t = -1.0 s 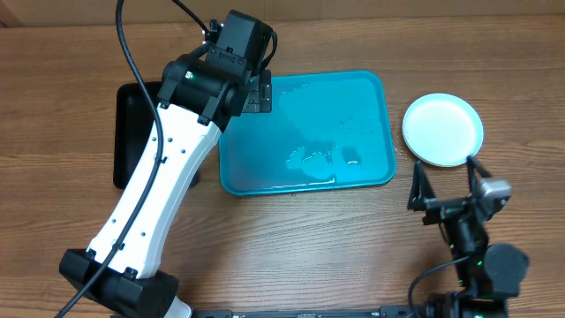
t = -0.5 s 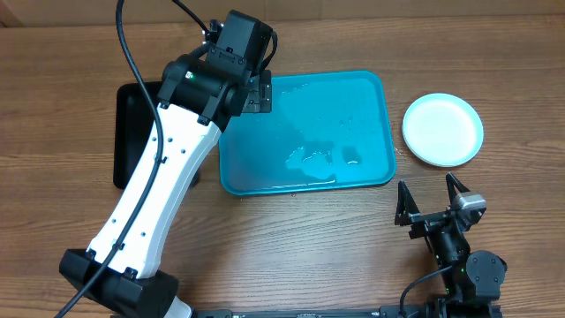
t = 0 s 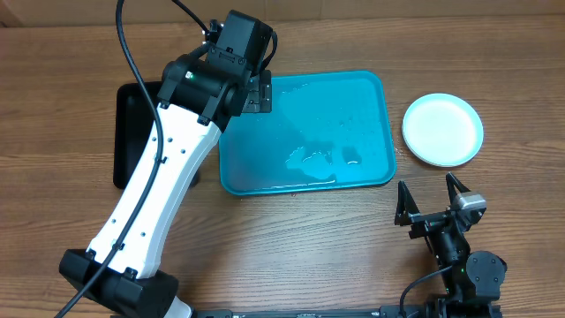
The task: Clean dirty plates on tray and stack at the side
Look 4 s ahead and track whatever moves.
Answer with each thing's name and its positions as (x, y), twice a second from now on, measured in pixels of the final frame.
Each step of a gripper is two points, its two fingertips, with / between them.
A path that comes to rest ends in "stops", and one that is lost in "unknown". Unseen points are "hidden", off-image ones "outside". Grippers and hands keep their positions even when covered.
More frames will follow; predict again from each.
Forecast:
robot's left gripper: (200, 90)/(252, 90) (200, 89)/(252, 89) (158, 68)/(214, 57) (138, 146)/(189, 143) (144, 174)/(195, 174) (157, 186)/(205, 188) stops

